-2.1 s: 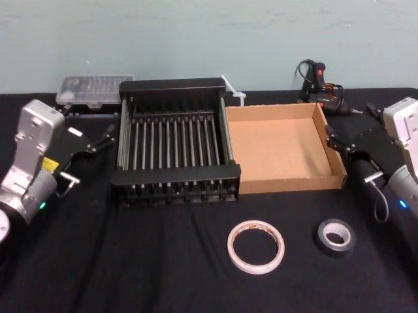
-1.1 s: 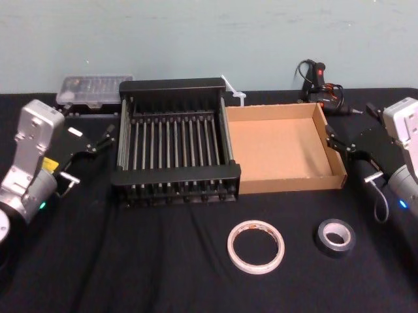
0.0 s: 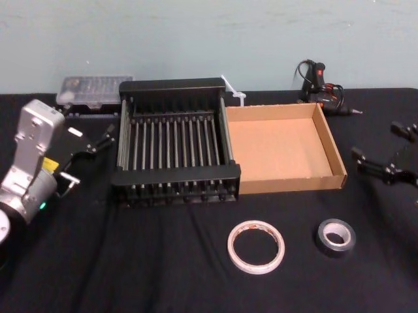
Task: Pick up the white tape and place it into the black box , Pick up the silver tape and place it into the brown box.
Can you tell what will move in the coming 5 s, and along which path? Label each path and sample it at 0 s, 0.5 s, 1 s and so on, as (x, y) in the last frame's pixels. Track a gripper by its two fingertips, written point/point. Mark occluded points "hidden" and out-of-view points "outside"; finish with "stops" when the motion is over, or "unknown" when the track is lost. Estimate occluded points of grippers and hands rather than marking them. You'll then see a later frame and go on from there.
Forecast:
silver tape roll: (336, 238) (337, 238) (338, 239) (338, 239) (338, 239) (338, 239) (338, 239) (339, 238) (342, 237) (346, 236) (342, 229)
robot's right gripper: (359, 149)/(396, 128) (355, 196)/(389, 174) (346, 219)/(378, 198) (342, 229)/(373, 208) (338, 230)/(369, 211) (338, 232)/(369, 214) (339, 231)/(370, 213) (341, 230)/(367, 214) (349, 225)/(360, 218) (354, 224)/(358, 221) (353, 218)/(357, 215)

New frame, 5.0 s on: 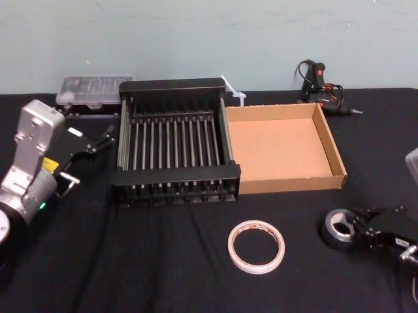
silver tape roll: (342, 229) (342, 186) (336, 153) (320, 146) (313, 142) (314, 147) (315, 158) (315, 160) stops
robot's right gripper: (353, 218)/(357, 215) (356, 171)/(361, 169) (350, 144)/(355, 142) (331, 136)/(336, 134) (325, 133)/(330, 131) (325, 133)/(331, 130) (317, 136)/(337, 126) (311, 139)/(343, 124) (308, 144)/(339, 128) (295, 178)/(324, 155) (279, 213)/(304, 185)

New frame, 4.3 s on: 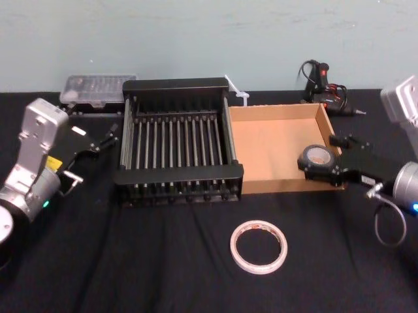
robot's right gripper: (302, 160)/(331, 141) (285, 202)/(311, 176) (273, 224)/(296, 195) (267, 238)/(289, 209) (264, 242)/(286, 214) (264, 245)/(285, 216) (263, 246)/(284, 217) (263, 247)/(285, 219) (263, 247)/(285, 219) (266, 243)/(281, 222) (272, 236)/(278, 228)

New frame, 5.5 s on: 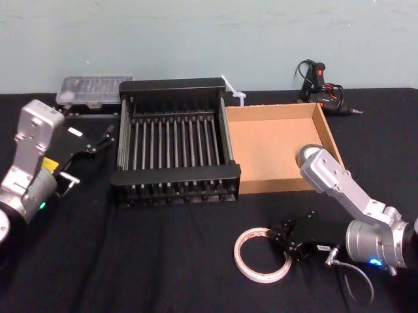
white tape roll: (263, 255) (267, 246) (279, 221) (294, 185) (285, 156) (253, 147) (222, 137) (204, 132) (200, 130) (199, 156) (199, 163)
robot's right gripper: (275, 234)/(277, 230) (276, 229)/(279, 226) (290, 202)/(293, 199) (308, 167)/(311, 165) (299, 140)/(302, 137) (270, 119)/(273, 117) (234, 115)/(237, 113) (216, 113)/(219, 111) (215, 112)/(219, 110) (213, 114)/(219, 109) (205, 119)/(224, 104)

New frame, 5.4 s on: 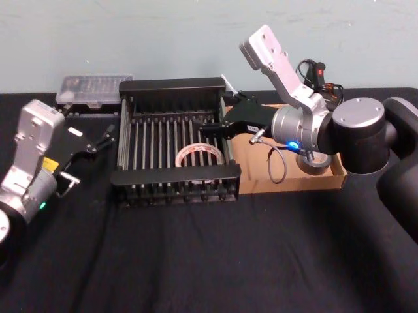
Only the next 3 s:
robot's right gripper: (202, 123)/(229, 100) (230, 111)/(261, 92) (268, 125)/(302, 106) (282, 143)/(316, 126) stops

